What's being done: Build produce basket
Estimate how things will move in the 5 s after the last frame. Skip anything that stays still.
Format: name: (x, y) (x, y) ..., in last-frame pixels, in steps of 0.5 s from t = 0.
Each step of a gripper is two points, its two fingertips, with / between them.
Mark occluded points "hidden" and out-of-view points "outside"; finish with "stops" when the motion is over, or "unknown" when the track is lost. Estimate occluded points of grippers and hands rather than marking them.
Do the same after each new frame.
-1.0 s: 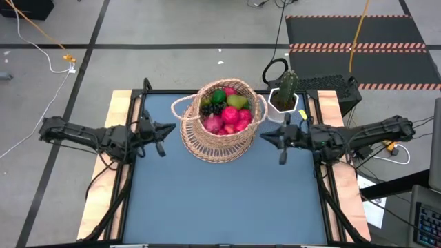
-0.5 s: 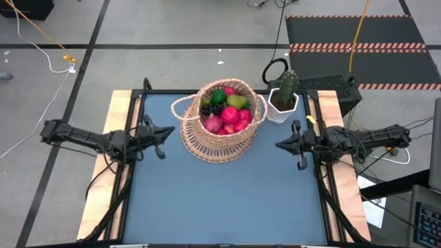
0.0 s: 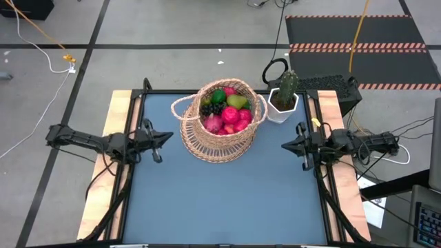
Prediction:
robot's right gripper: (284, 145)/(284, 145) (278, 151)/(278, 151) (281, 151)/(281, 151) (281, 158)/(281, 158) stops

